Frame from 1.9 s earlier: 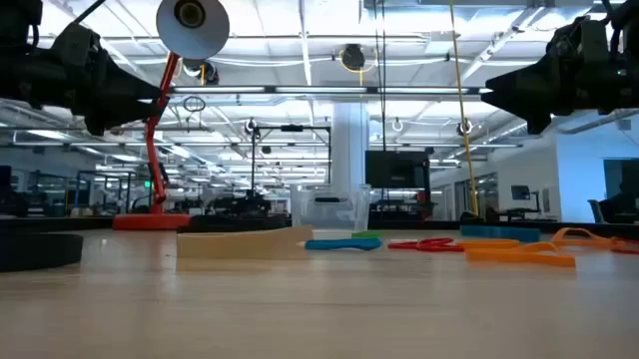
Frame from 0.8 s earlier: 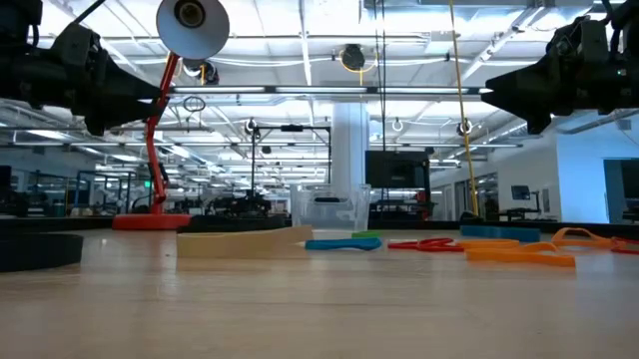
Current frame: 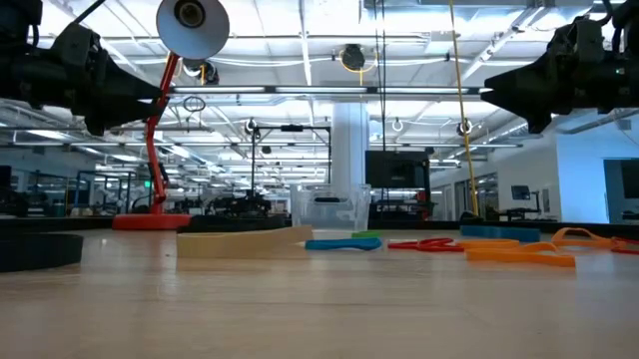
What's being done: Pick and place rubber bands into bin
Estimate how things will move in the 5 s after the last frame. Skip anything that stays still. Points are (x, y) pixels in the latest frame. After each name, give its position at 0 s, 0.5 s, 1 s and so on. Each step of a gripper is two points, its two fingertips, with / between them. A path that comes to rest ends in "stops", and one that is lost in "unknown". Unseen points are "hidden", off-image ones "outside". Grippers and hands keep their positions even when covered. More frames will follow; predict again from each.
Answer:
wide blue rubber band: (500, 233) (500, 233) (500, 233) (500, 233) (500, 233) (500, 233) (498, 231) (486, 221) (419, 174) (396, 41) (347, 52)
robot's right gripper: (484, 98)/(481, 107) (484, 100)/(481, 109) (477, 119)/(479, 122) (442, 91)/(447, 93) (464, 157)/(474, 158) (480, 212)/(491, 210) (489, 234)/(497, 232) (490, 233)/(491, 233) (418, 133)/(418, 133) (398, 23)/(398, 23) (350, 37)/(350, 37)

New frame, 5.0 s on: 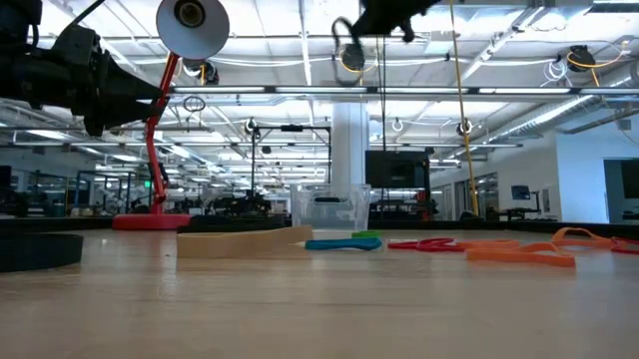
wide blue rubber band: (347, 52) (341, 110) (335, 168) (332, 205) (332, 206) (331, 208) (330, 210) stops
robot's right gripper: (350, 37)/(350, 37) (327, 133)/(327, 133) (328, 183)/(328, 183) (327, 186)/(329, 186) (327, 186)/(329, 186) (326, 186)/(333, 186) (341, 86)/(347, 87) (349, 24)/(349, 30) (361, 132)/(356, 134) (371, 215)/(367, 213) (370, 235)/(368, 233)

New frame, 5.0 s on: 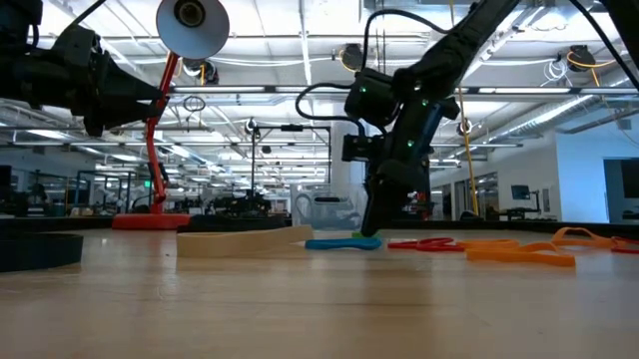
green rubber band: (366, 235) (365, 235) (361, 160) (356, 85) (351, 28) (337, 62) (334, 121) (334, 179) (332, 203) (330, 204) (332, 212)
robot's right gripper: (370, 235)/(368, 233) (374, 243)/(373, 243) (372, 228)/(372, 228) (346, 85)/(346, 85) outside (327, 44)/(327, 44) (332, 157)/(332, 157) (332, 190)/(332, 190) (336, 196)/(336, 196) (330, 192)/(331, 192) (325, 192)/(328, 191)

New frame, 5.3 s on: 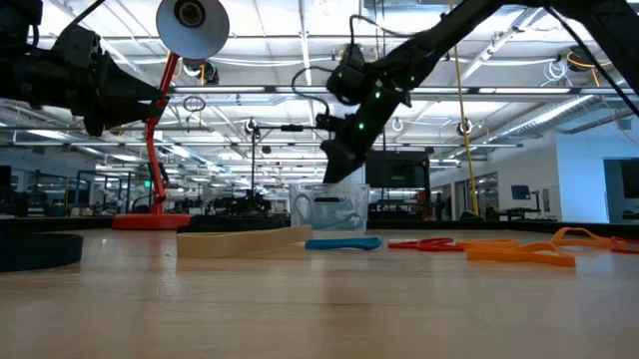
robot's left gripper: (162, 113)/(164, 98) (162, 111)/(164, 96) (165, 91)/(167, 72) (220, 43)/(222, 33) (265, 121)/(271, 119) (231, 188)/(242, 194) (220, 212)/(231, 220) (223, 214)/(228, 218) (224, 217)/(227, 220) stops
robot's right gripper: (326, 182)/(332, 179) (337, 35)/(339, 47) (416, 30)/(414, 46) (431, 37)/(431, 52) (433, 49)/(434, 62) (435, 56)/(435, 68) stops

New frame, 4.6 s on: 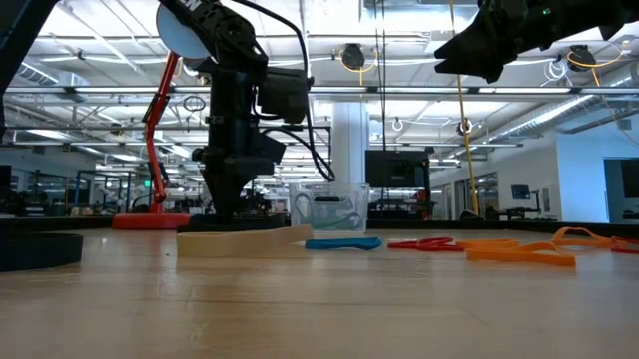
black rubber band: (226, 222) (226, 220) (238, 185) (267, 66) (285, 12) (316, 68) (322, 138) (326, 183) (329, 207) (328, 212) (327, 219)
robot's left gripper: (224, 217)/(227, 219) (224, 219)/(224, 220) (235, 174)/(235, 174) (276, 16)/(276, 16) outside (312, 44)/(312, 44) (320, 108)/(320, 108) (326, 178)/(326, 178) (332, 186)/(333, 187) (328, 184)/(335, 189) (332, 96)/(344, 93)

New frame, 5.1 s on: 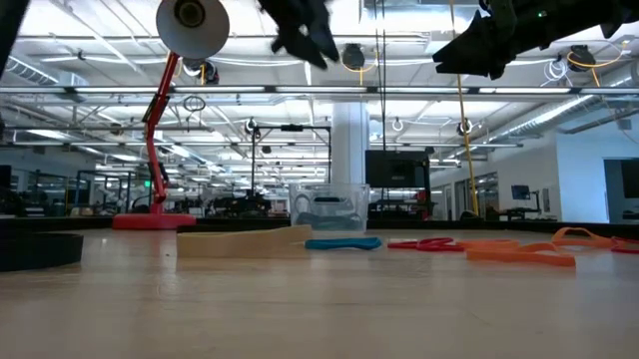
large black rubber band: (231, 228) (231, 228) (231, 228) (231, 228) (231, 228) (231, 228) (231, 228) (231, 228) (246, 203) (267, 31) (277, 13)
robot's left gripper: (326, 68)/(337, 61) (253, 4)/outside (256, 34)/(256, 22) (262, 142)/(263, 140) (268, 186)/(271, 187) (248, 221)/(252, 222) (242, 233)/(244, 235) (248, 234)/(248, 234) (265, 182)/(265, 182) (268, 12)/(268, 12) outside

